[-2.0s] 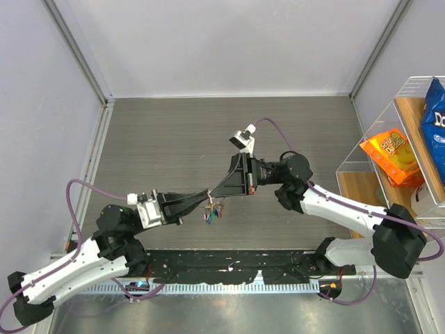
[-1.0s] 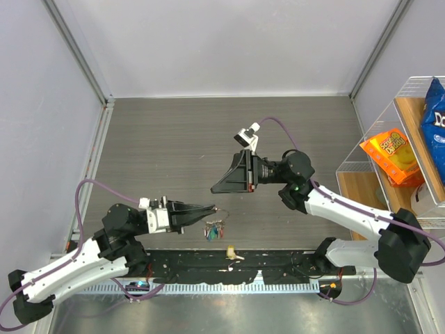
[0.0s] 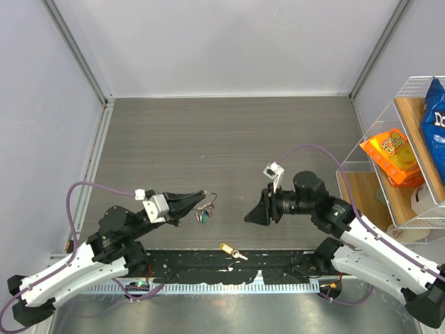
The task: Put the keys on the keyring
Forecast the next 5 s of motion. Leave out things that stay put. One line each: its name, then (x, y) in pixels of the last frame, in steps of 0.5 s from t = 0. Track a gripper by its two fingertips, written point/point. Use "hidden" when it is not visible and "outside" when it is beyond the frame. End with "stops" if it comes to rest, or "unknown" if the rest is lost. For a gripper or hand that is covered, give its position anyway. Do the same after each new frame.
keyring with colored keys: (206, 207) (202, 206) (198, 205) (197, 204) stops
key with yellow tag: (233, 252) (233, 252) (233, 252) (233, 252) (233, 252) (232, 251) (226, 233) (227, 220) stops
robot's left gripper: (205, 194)/(205, 194) (199, 190)/(199, 190) (196, 190)/(196, 190) (196, 190)/(196, 190) (194, 189)/(194, 189) stops
robot's right gripper: (245, 219)/(249, 214) (239, 251)/(245, 241) (231, 241)/(238, 232) (226, 244)/(233, 234) (225, 245)/(233, 234) (225, 245)/(234, 233) (220, 225)/(232, 216) (227, 208)/(240, 200) (225, 213)/(238, 207) (232, 222)/(242, 219) (229, 216)/(235, 216)

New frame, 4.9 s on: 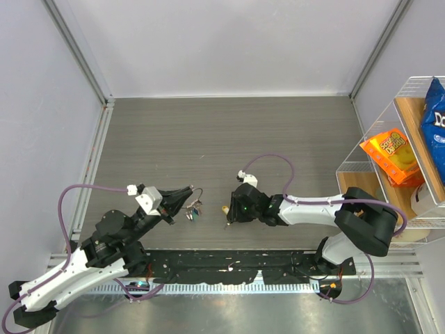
keyring with colored keys: (194, 204) (195, 204) (197, 206) (202, 209) (205, 209) stops
key with yellow tag: (227, 216) (228, 215) (232, 211) (228, 222) (216, 221) (205, 208) (199, 203) stops
robot's left gripper: (192, 189)/(192, 189) (192, 189)/(192, 189) (194, 191)/(194, 191) (201, 195)/(201, 195) (203, 195)/(203, 196) (198, 195)/(198, 195) (196, 195)/(196, 195) stops
robot's right gripper: (229, 216)/(235, 216) (232, 217)/(233, 217) (235, 208)/(236, 207) (231, 216)/(231, 216) (216, 213)/(216, 213) (204, 200)/(204, 200) (201, 198)/(200, 198) (199, 197)/(199, 197) (198, 196)/(197, 196) stops

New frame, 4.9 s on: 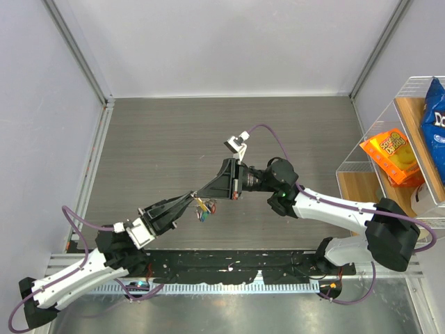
keyring with colored keys: (205, 207) (204, 206) (203, 206) (202, 206) (203, 206) (204, 207) (204, 207) (204, 207) (203, 208) (197, 211) (192, 209)

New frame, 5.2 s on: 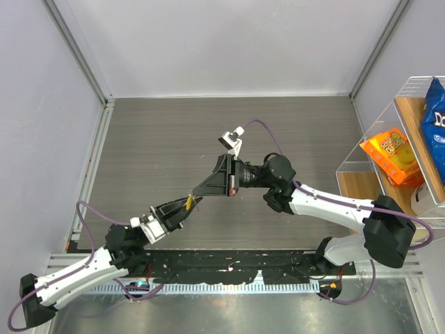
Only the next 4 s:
keyring with colored keys: (189, 209) (199, 207) (193, 199) (203, 191) (212, 193) (220, 196) stops
key with yellow tag: (191, 202) (221, 200) (188, 181) hidden hidden (238, 180) (236, 175) stops
robot's left gripper: (201, 195)/(202, 196) (204, 190)/(204, 191) (203, 182)/(204, 183) (212, 172)/(213, 173) (218, 173)/(219, 173) (220, 167)/(226, 171) (214, 158)/(232, 170) (193, 159)/(216, 175) (185, 171)/(206, 190)
robot's right gripper: (193, 192)/(193, 192) (220, 195)/(220, 194) (235, 207)/(238, 201) (245, 205)/(253, 200) (253, 208)/(265, 203) (252, 211)/(266, 205) (247, 205)/(268, 197) (244, 178)/(267, 172) (242, 158)/(267, 152)

